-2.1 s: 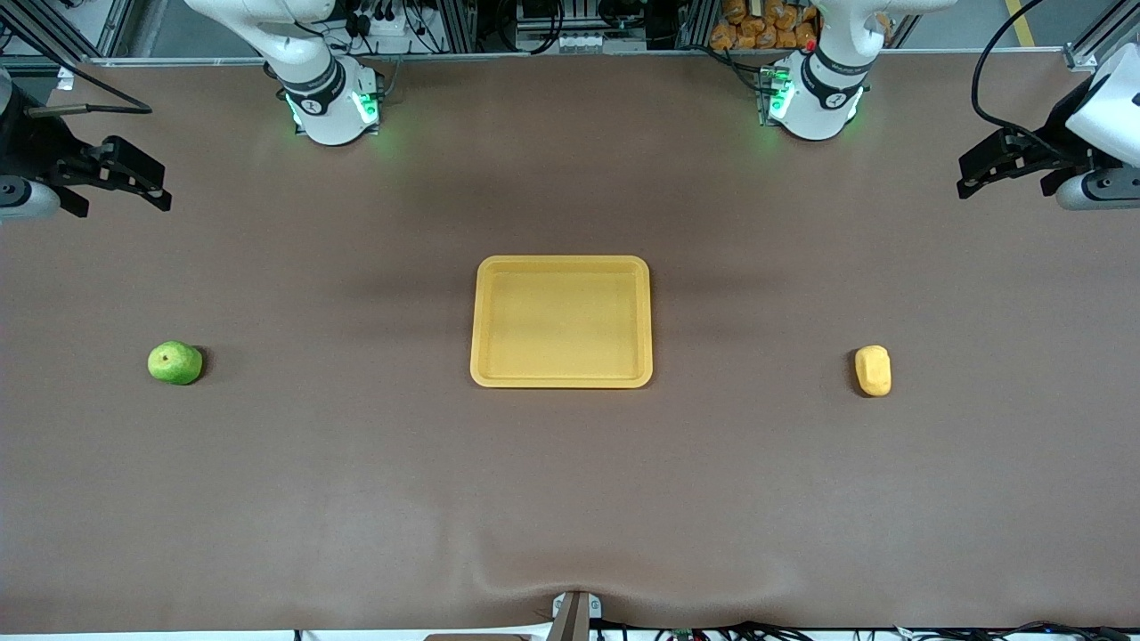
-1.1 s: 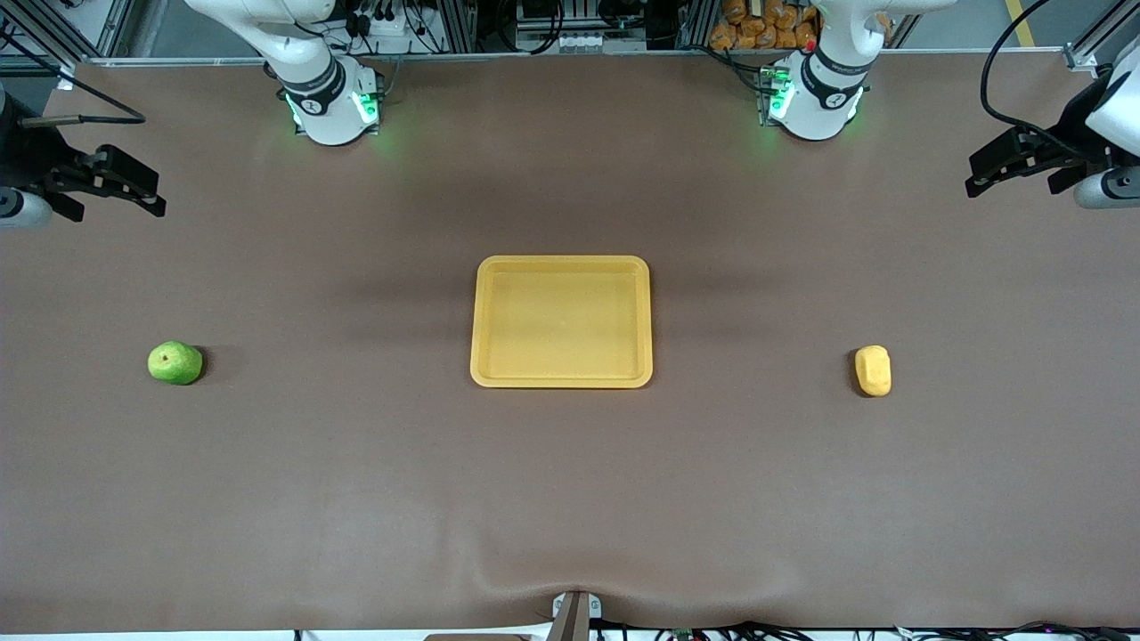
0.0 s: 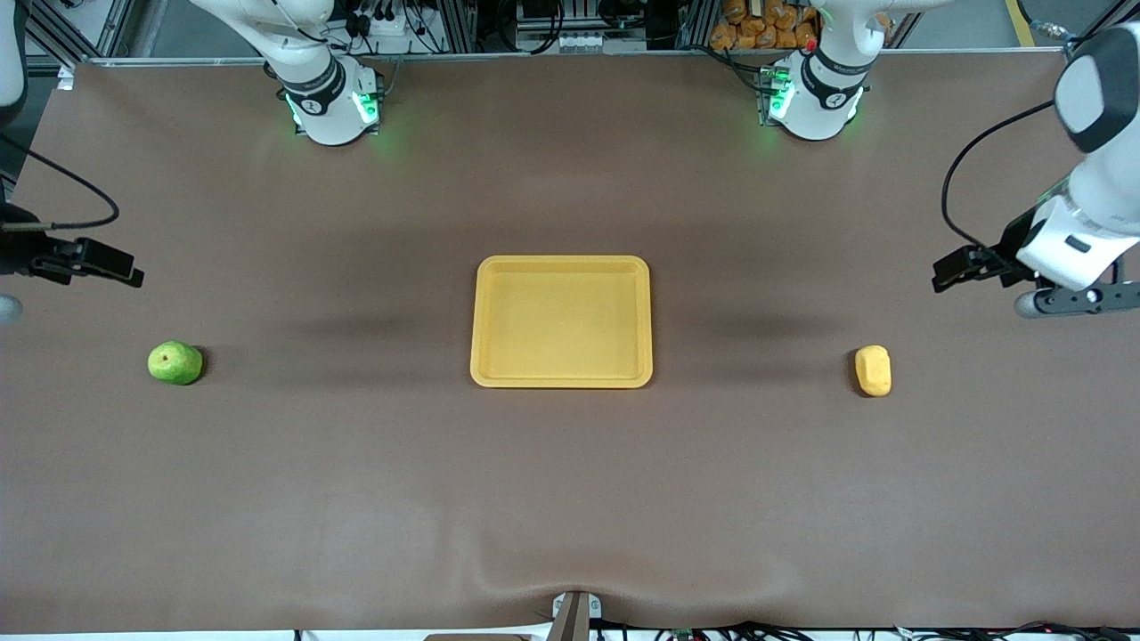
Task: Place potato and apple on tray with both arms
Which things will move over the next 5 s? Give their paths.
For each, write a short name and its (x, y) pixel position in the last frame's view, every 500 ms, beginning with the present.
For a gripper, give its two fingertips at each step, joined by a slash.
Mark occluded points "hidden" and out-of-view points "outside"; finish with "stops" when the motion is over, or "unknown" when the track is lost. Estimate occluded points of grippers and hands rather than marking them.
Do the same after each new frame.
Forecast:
robot's left gripper: (945, 290)/(1009, 283) (915, 332)/(972, 326) (897, 355)/(952, 350) (881, 367)/(932, 363) (871, 372)/(921, 368) (864, 371)/(909, 368) (864, 371)/(901, 370) (869, 373)/(893, 372) (876, 379)/(900, 379) (882, 376)/(908, 377) (868, 370)/(894, 372)
robot's right gripper: (73, 277)/(140, 280) (78, 312)/(140, 315) (85, 333)/(144, 337) (84, 341)/(141, 346) (100, 345)/(153, 351) (118, 346)/(169, 352) (120, 349)/(169, 355) (132, 354)/(178, 360) (141, 354)/(186, 360) (151, 354)/(193, 360) (152, 352)/(189, 354)

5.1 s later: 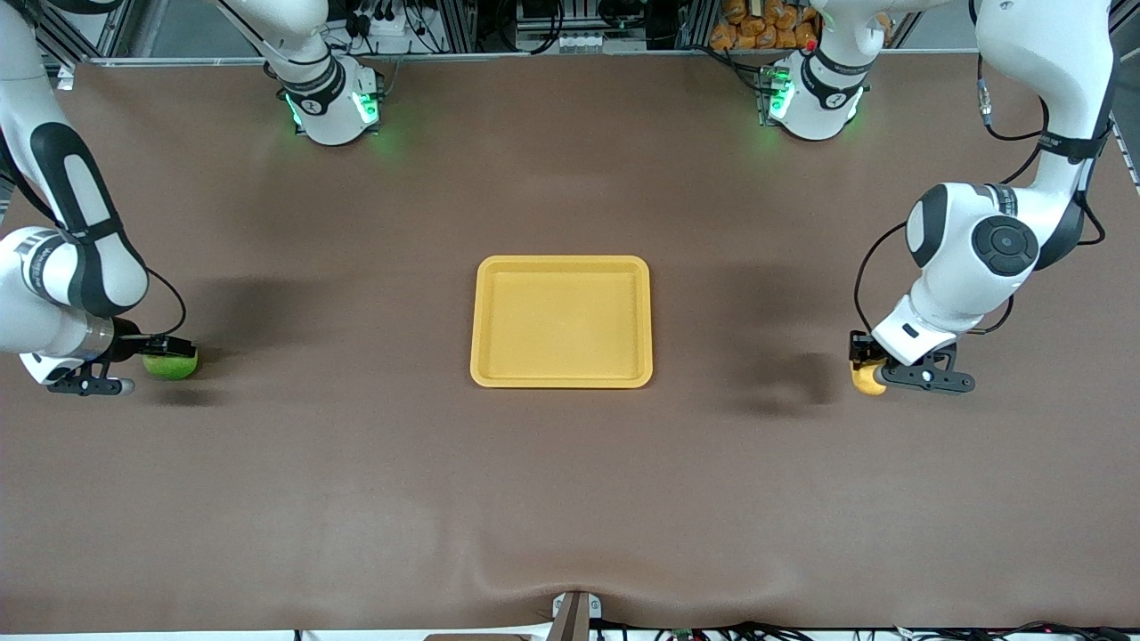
green apple: (169, 360) (149, 360) (126, 352) (103, 343) (92, 326) (116, 323) (155, 323) (191, 322) (217, 320) (253, 317) (297, 315)
yellow potato: (869, 369) (840, 367) (788, 366) (732, 365) (666, 355) (625, 341) (618, 331) stops
robot's left gripper: (863, 369)/(889, 372) (835, 368)/(861, 373) (794, 367)/(821, 375) (731, 369)/(757, 377) (660, 358)/(685, 363) (616, 348)/(640, 352) (611, 339)/(634, 340) (608, 329)/(631, 329) (612, 329)/(636, 329) (606, 328)/(653, 327) (651, 330)/(705, 323)
robot's right gripper: (151, 350)/(189, 351) (128, 351)/(169, 350) (98, 346)/(142, 343) (78, 339)/(126, 334) (73, 318)/(122, 311) (95, 312)/(145, 308) (136, 311)/(187, 310) (173, 308)/(223, 309) (198, 306)/(248, 308) (230, 301)/(280, 306) (277, 295)/(326, 304)

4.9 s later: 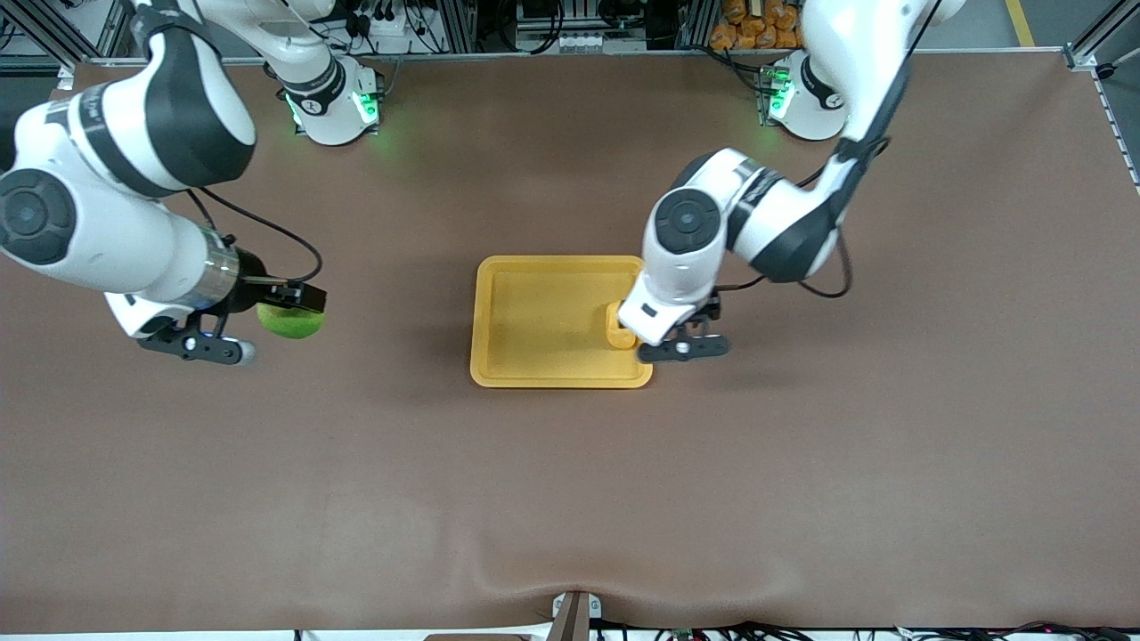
green apple: (290, 315) (337, 313) (379, 316) (422, 319) (463, 327) (477, 333) (496, 338) (503, 334) stops
robot's left gripper: (643, 330)/(696, 324) (723, 332)/(784, 320) (831, 336)/(895, 318) (883, 310)/(951, 295) (932, 275)/(1007, 264) (961, 245)/(1042, 236) (957, 235)/(1039, 230) (963, 201)/(1048, 198) (958, 182)/(1041, 181) stops
robot's right gripper: (270, 296)/(320, 305) (315, 293)/(365, 304) (351, 299)/(400, 309) (398, 300)/(445, 310) (443, 309)/(487, 319) (454, 318)/(496, 327) (476, 326)/(516, 334) (482, 322)/(521, 330) (485, 318)/(523, 325) (481, 318)/(525, 328) (472, 324)/(519, 336)

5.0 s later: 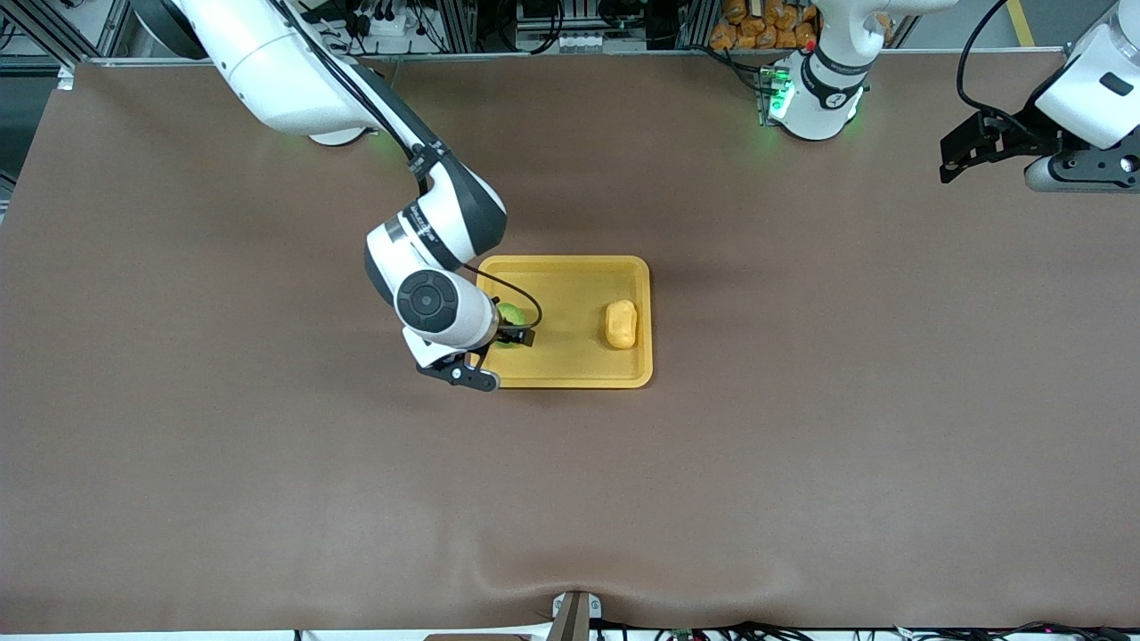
robot's right gripper: (471, 325)/(519, 337) (413, 332)/(464, 351) (345, 337)/(397, 363) (276, 324)/(334, 343) (203, 298)/(270, 308) (142, 273)/(215, 277) (99, 244)/(174, 248) (132, 229)/(207, 230) stops

